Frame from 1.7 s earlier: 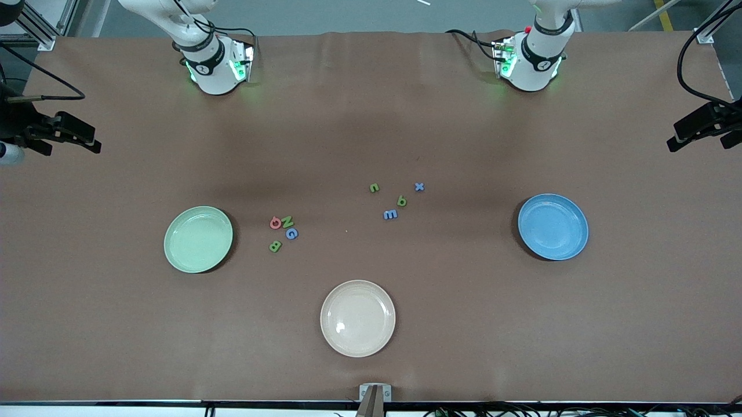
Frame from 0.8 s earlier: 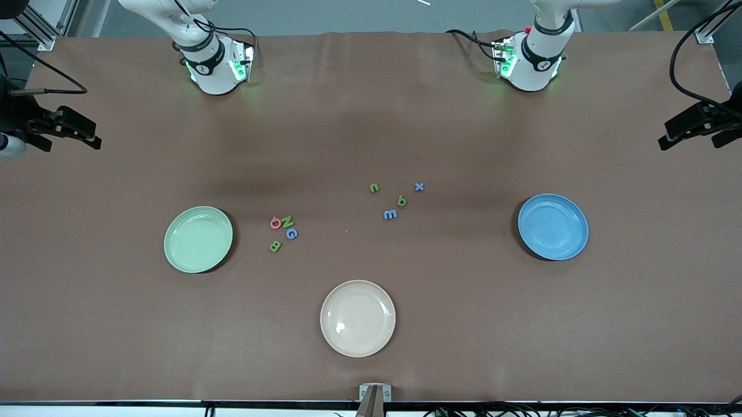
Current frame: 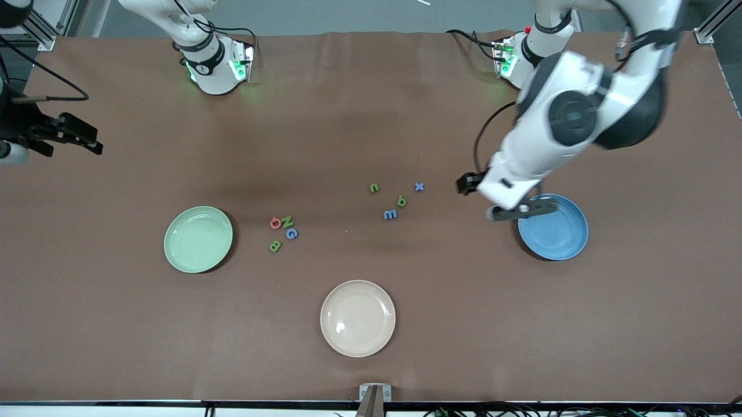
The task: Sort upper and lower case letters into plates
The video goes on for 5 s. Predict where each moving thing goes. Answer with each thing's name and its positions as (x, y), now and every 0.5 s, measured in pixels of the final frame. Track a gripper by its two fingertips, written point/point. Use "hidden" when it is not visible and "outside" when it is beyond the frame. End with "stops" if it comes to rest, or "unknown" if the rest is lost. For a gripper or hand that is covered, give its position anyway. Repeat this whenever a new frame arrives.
robot's left gripper: (467, 192)/(505, 186) (423, 190)/(456, 186) (410, 187)/(439, 184) (407, 191)/(435, 190) (409, 192)/(432, 190) (409, 187)/(428, 185) (411, 188)/(425, 186) (413, 188)/(423, 188) (419, 198)/(428, 197) (477, 207)/(487, 206) (537, 212)/(547, 212)
robot's right gripper: (57, 157)/(101, 155) (91, 198)/(130, 196) (115, 226)/(154, 228) (150, 236)/(184, 244) (212, 237)/(239, 252) (251, 242)/(274, 259) (260, 243)/(280, 259) (270, 245)/(284, 256) (271, 244)/(284, 254) (276, 247)/(282, 252) (266, 244)/(273, 249)

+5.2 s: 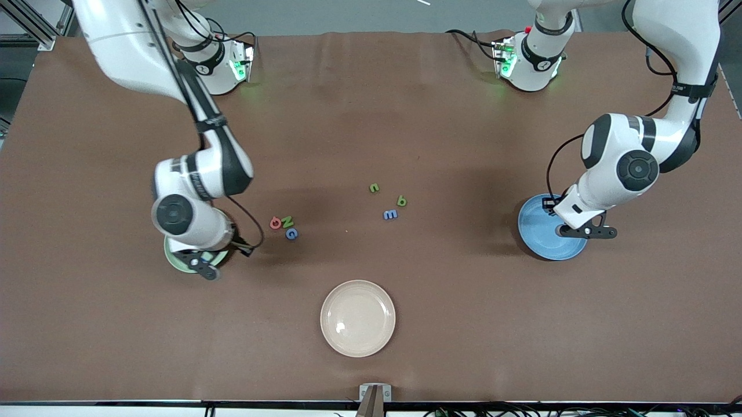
robot's left gripper: (550, 213)/(560, 213) (562, 217)/(572, 218) (562, 221)/(571, 222) (560, 220)/(569, 221) (556, 221)/(570, 222) (525, 227)/(557, 231) (463, 217)/(495, 220) (414, 198)/(444, 203) (394, 199)/(423, 206) (382, 203)/(410, 211) (387, 201)/(410, 207)
robot's right gripper: (240, 244)/(248, 248) (186, 238)/(194, 242) (197, 233)/(204, 236) (199, 231)/(207, 235) (198, 230)/(213, 236) (219, 224)/(246, 238) (257, 218)/(282, 233) (276, 223)/(299, 238) (287, 232)/(304, 243) stops

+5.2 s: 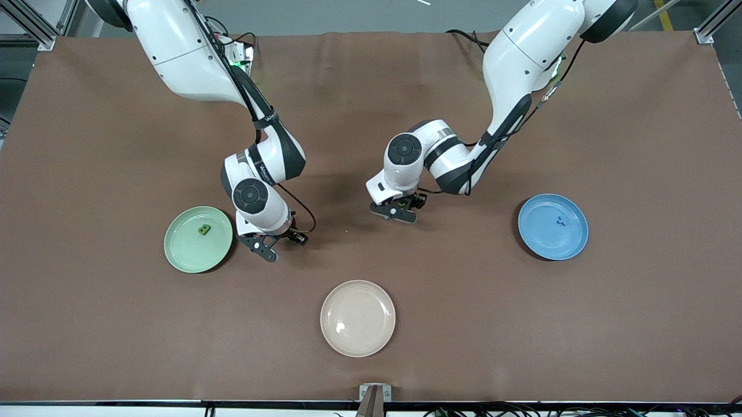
robot's left gripper: (390, 202)/(408, 207) (393, 203)/(404, 206) (394, 203)/(402, 205) (395, 202)/(404, 204) (422, 213)/(432, 214) (475, 227)/(485, 227) (513, 225)/(522, 225) (530, 226)/(540, 226) (541, 221)/(550, 222) stops
robot's right gripper: (286, 231)/(302, 242) (286, 232)/(302, 242) (288, 236)/(304, 247) (285, 235)/(301, 246) (285, 234)/(301, 245) (287, 234)/(302, 245) (291, 237)/(301, 245) (283, 238)/(292, 244) (215, 238)/(226, 243) (205, 237)/(216, 241) (209, 235)/(219, 239)

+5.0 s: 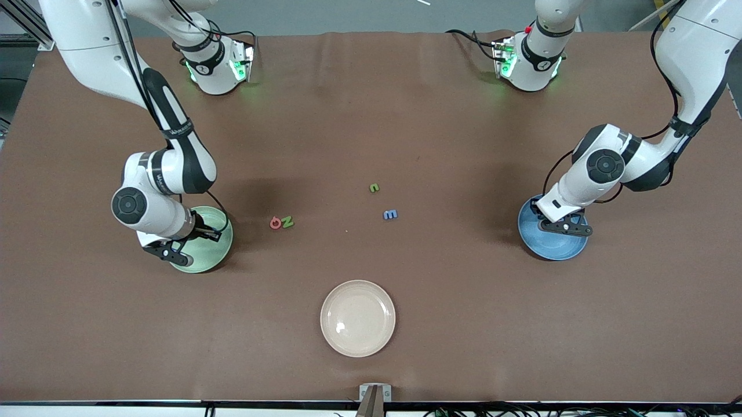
robot's left gripper: (541, 217)/(550, 218) (536, 220)/(555, 223) (500, 218)/(533, 220) (429, 211)/(462, 209) (389, 216)/(419, 209) (377, 223)/(405, 216) (372, 215)/(397, 210) (378, 218)/(399, 213) (379, 218)/(398, 213) (382, 217)/(394, 214) (386, 219)/(398, 216)
robot's right gripper: (209, 235)/(219, 239) (209, 233)/(221, 238) (205, 225)/(232, 238) (258, 219)/(282, 236) (262, 224)/(285, 240) (262, 219)/(285, 235) (264, 215)/(285, 229) (268, 219)/(284, 230) (271, 223)/(280, 228) (255, 226)/(265, 232) (190, 233)/(201, 237)

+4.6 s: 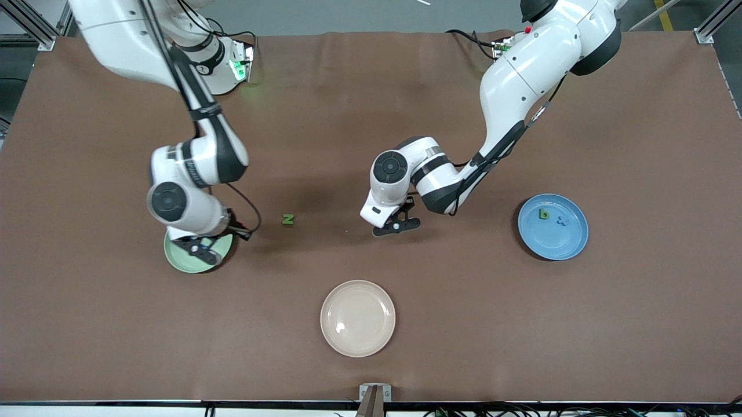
robot's left gripper: (382, 217)/(394, 214) (392, 222)/(405, 219) (450, 236)/(464, 234) (511, 231)/(525, 230) (542, 232)/(555, 232) (554, 233)/(567, 233) (555, 235)/(569, 236) (553, 237)/(574, 238) (525, 236)/(558, 236) (453, 219)/(484, 211) (404, 198)/(433, 187)
robot's right gripper: (237, 228)/(247, 234) (182, 232)/(193, 236) (180, 234)/(190, 237) (182, 240)/(192, 242) (182, 240)/(192, 243) (172, 237)/(197, 243) (206, 227)/(233, 239) (267, 216)/(291, 231) (272, 214)/(290, 235) (272, 213)/(284, 239) (283, 210)/(290, 237)

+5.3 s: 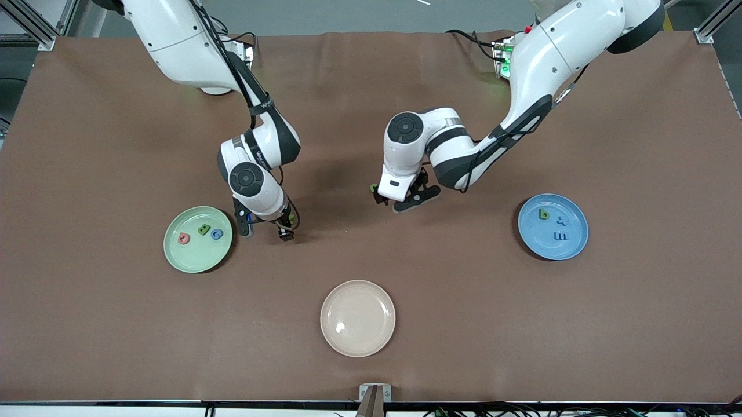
robot's left gripper: (386, 202)/(413, 191) (371, 201)/(397, 190) (365, 198)/(387, 189) (366, 195)/(384, 189) (365, 192)/(380, 187) (368, 191)/(377, 188) (374, 194)/(381, 191) (419, 220)/(427, 216) (489, 222)/(497, 220) (530, 227)/(538, 225) (541, 235)/(550, 234)
robot's right gripper: (286, 211)/(292, 235) (288, 213)/(293, 232) (290, 215)/(293, 232) (290, 220)/(293, 230) (254, 236)/(258, 245) (206, 240)/(214, 247) (194, 244)/(203, 250) (198, 246)/(206, 251) (199, 245)/(208, 250) (201, 245)/(209, 251) (191, 242)/(211, 254)

